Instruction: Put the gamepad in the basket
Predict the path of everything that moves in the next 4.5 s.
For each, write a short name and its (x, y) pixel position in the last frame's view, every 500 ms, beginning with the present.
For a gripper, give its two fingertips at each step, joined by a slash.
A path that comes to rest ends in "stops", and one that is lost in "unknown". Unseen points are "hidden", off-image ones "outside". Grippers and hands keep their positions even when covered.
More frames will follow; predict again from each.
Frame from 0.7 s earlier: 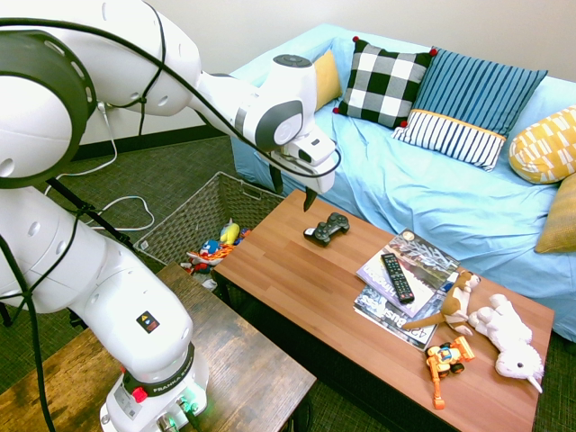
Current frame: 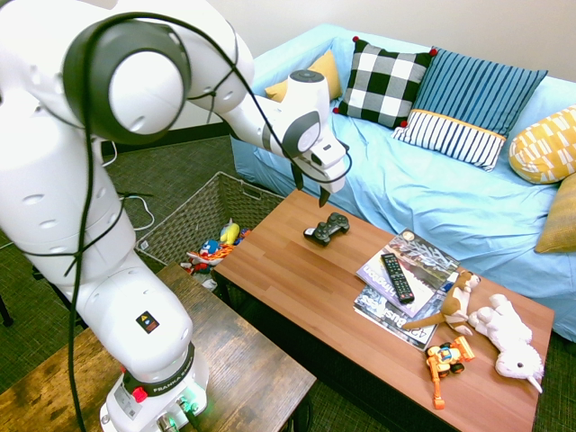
black gamepad: (327, 229) (327, 229) (327, 229) (327, 229) (327, 229) (326, 228) (327, 225) (322, 205) (293, 181) (250, 174)
gripper: (324, 203)/(305, 188) (335, 211)/(319, 197) (336, 225)/(321, 211) (335, 234)/(321, 220) (336, 237)/(322, 223) (334, 236)/(322, 223) (333, 234)/(324, 225) (337, 215)/(327, 205) (288, 171)/(277, 165) (245, 171)/(233, 168)

